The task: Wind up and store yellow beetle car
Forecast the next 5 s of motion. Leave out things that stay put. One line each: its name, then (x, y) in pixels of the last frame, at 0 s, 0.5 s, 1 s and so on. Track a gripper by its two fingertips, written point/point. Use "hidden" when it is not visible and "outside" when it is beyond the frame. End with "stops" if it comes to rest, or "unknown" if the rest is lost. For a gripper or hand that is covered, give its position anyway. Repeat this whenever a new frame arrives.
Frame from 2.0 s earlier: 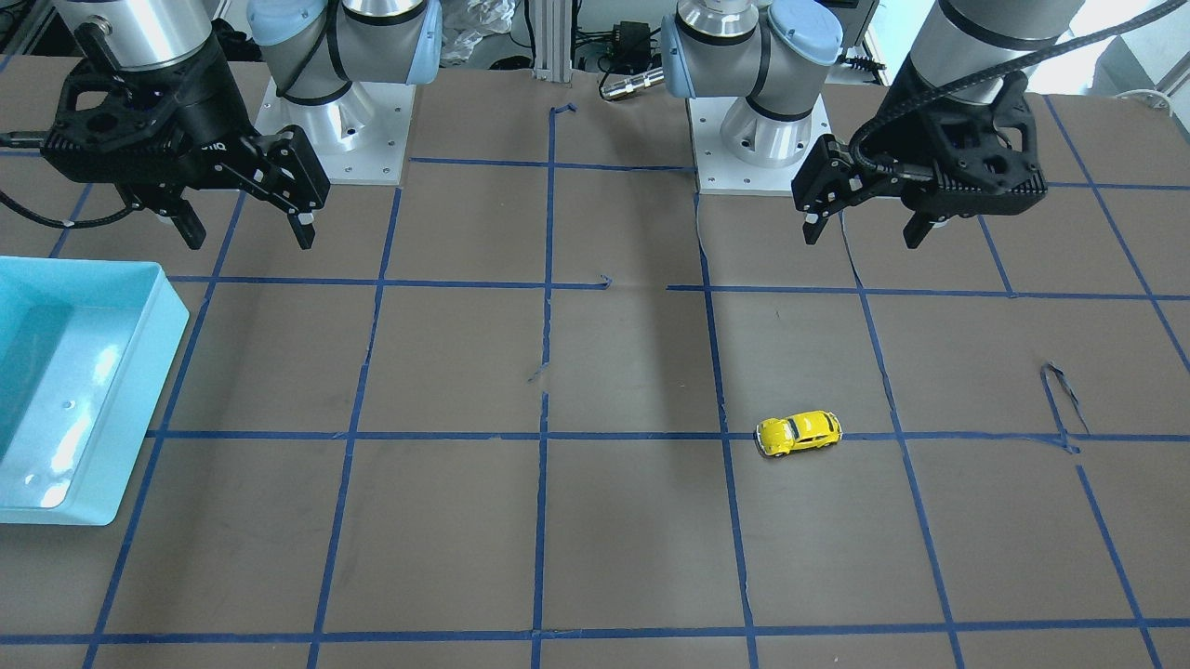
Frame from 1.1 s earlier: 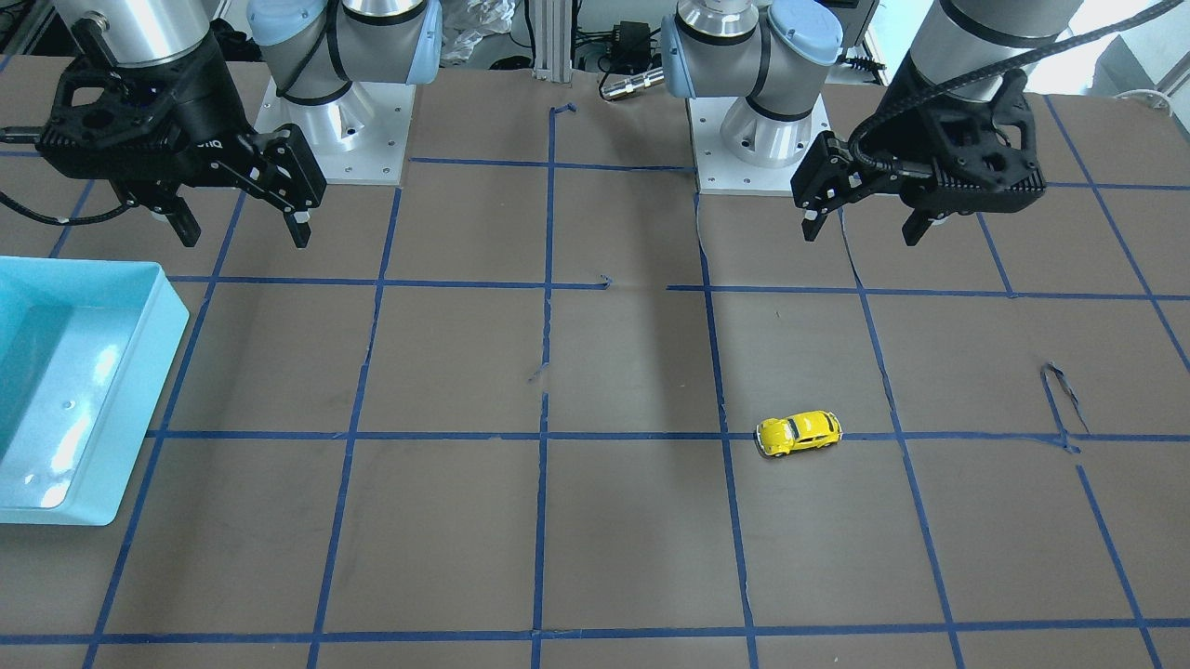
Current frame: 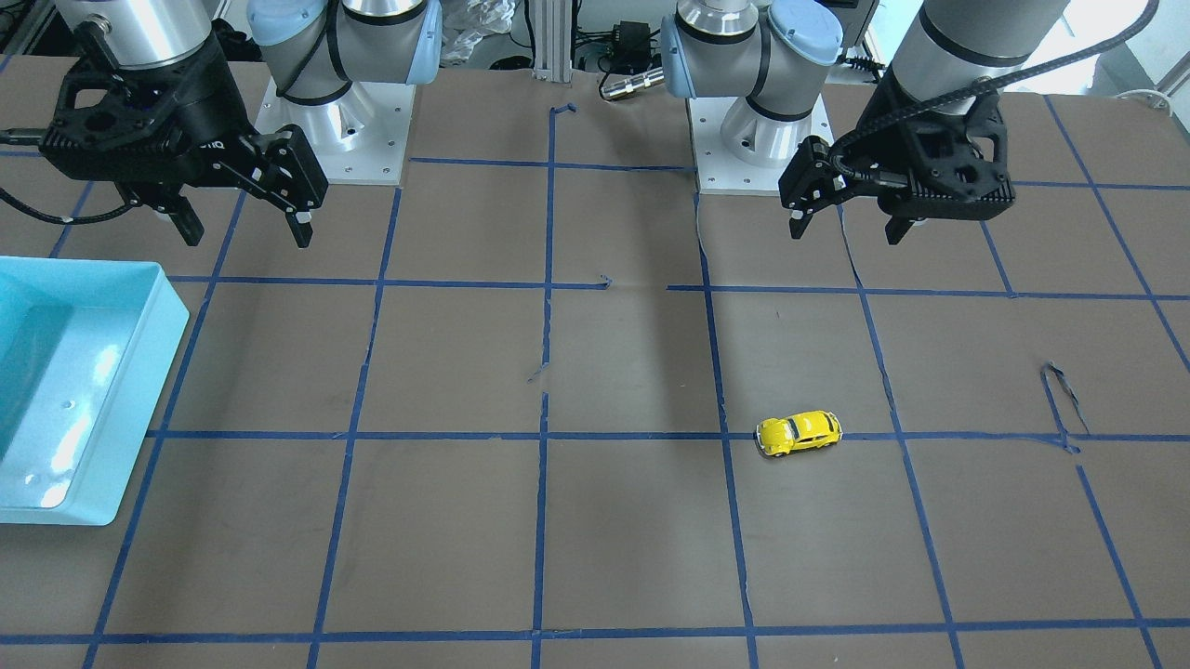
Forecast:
robot's left gripper: (884, 237)/(796, 233) (887, 242)/(799, 238) (887, 246)/(799, 240) (889, 250)/(801, 238) (883, 306)/(808, 264) (845, 402)/(798, 343) (847, 450)/(817, 390) (832, 455)/(808, 400) (822, 451)/(807, 406) (818, 452)/(804, 408) (812, 450)/(797, 410)

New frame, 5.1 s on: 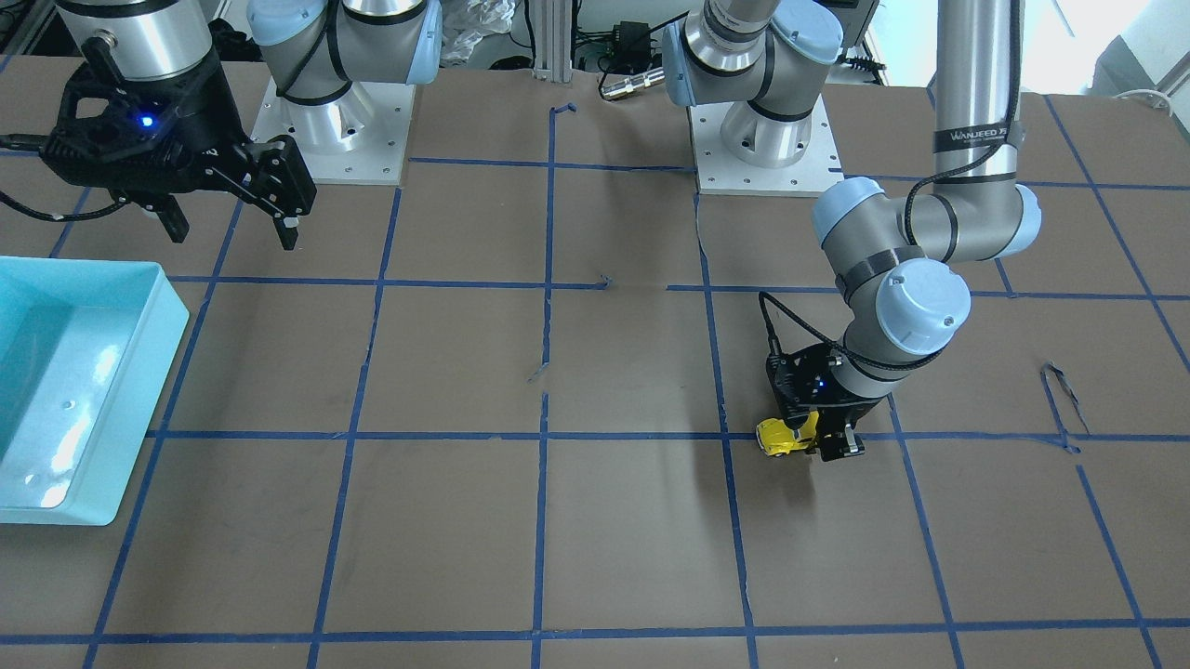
yellow toy beetle car: (798, 435) (801, 435) (813, 433) (827, 431) (847, 430) (867, 428) (829, 432) (694, 444) (558, 457) (460, 466) (371, 474)
robot's left gripper: (811, 450)/(797, 410) (810, 444)/(801, 416) (816, 444)/(808, 416) (838, 445)/(829, 416) (866, 442)/(857, 414) (885, 441)/(875, 413) (893, 446)/(878, 407) (905, 454)/(882, 395) (905, 454)/(882, 395) (894, 455)/(864, 396) (845, 444)/(792, 387)
robot's right gripper: (287, 243)/(187, 236) (287, 243)/(186, 236) (287, 243)/(186, 236) (287, 243)/(186, 236) (286, 243)/(186, 236) (280, 246)/(179, 237) (287, 236)/(187, 229) (307, 230)/(209, 227) (313, 233)/(217, 230) (311, 235)/(215, 232) (310, 257)/(215, 257)

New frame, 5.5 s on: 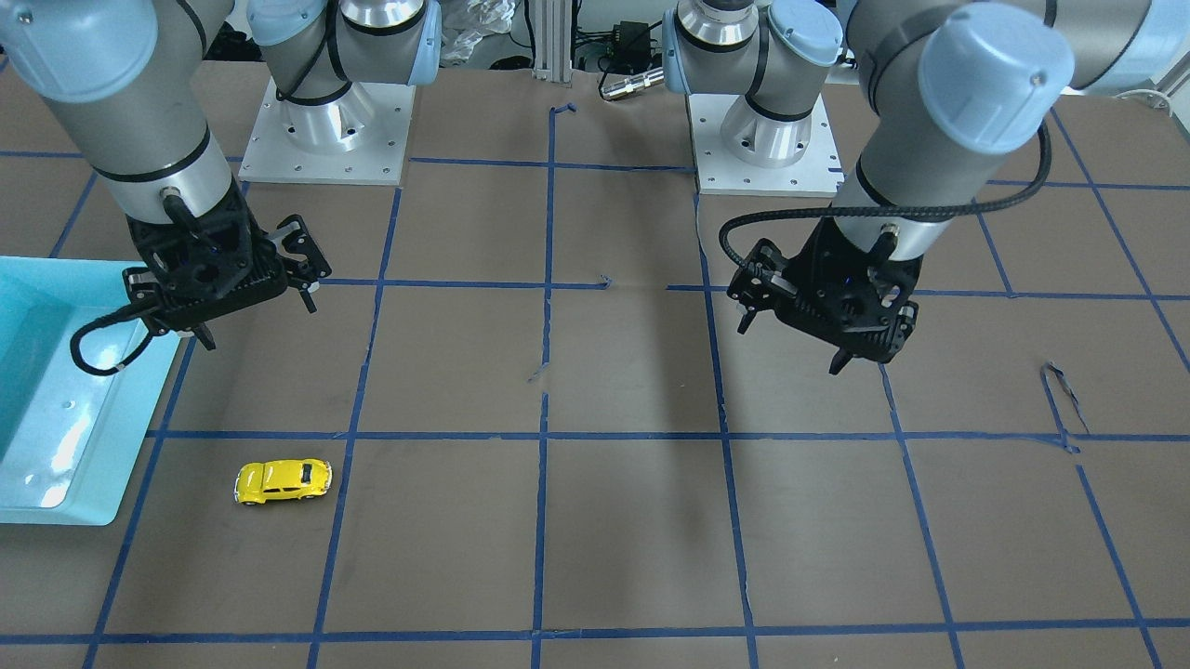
yellow toy beetle car: (283, 481) (283, 481) (283, 481) (283, 481) (284, 481) (284, 481) (264, 484) (241, 488) (191, 464) (127, 427) (63, 391)
robot's left gripper: (830, 362)/(747, 326) (868, 282)/(776, 271) (883, 274)/(789, 265) (896, 273)/(801, 266) stops
robot's right gripper: (306, 305)/(214, 338) (266, 363)/(193, 420) (259, 411)/(209, 479) (271, 425)/(235, 494) (287, 432)/(260, 501) (301, 433)/(278, 502) (299, 451)/(288, 491) (271, 468)/(260, 504) (161, 427)/(141, 470) (33, 358)/(12, 399) (28, 347)/(11, 383)

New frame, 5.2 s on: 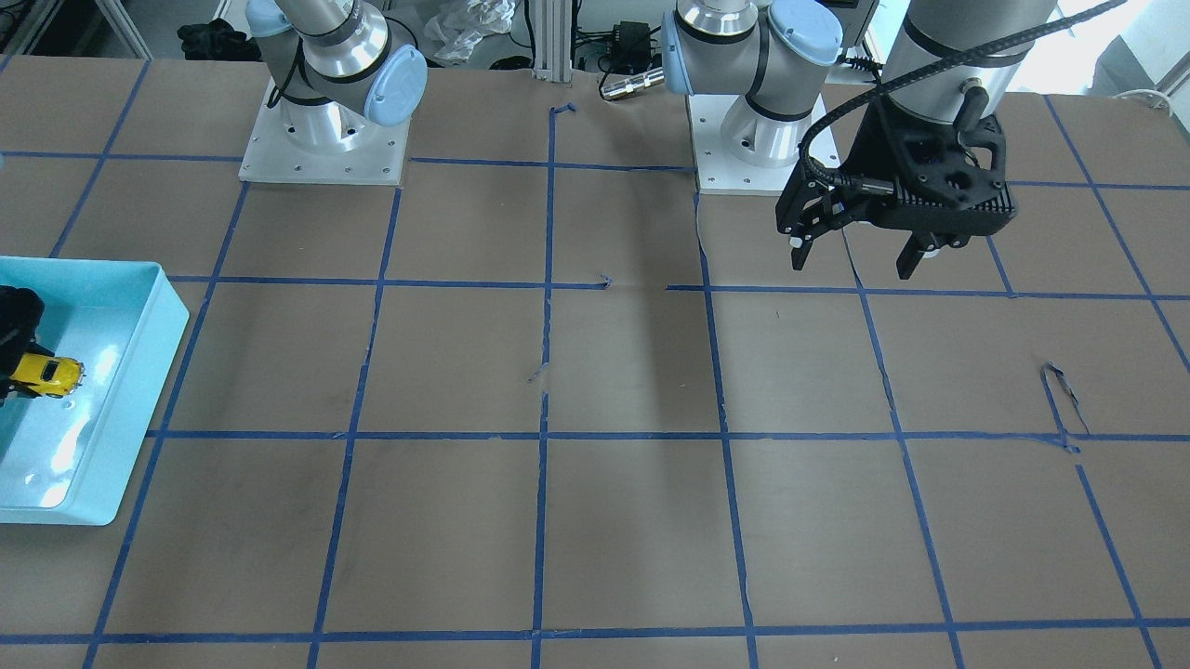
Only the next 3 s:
yellow toy beetle car: (37, 375) (68, 385) (80, 388) stops
robot's right gripper: (42, 358)/(26, 392) (64, 363)/(45, 404) (19, 327)/outside (19, 282)/outside (154, 288)/(51, 298) (282, 262)/(186, 256) (306, 251)/(213, 243)

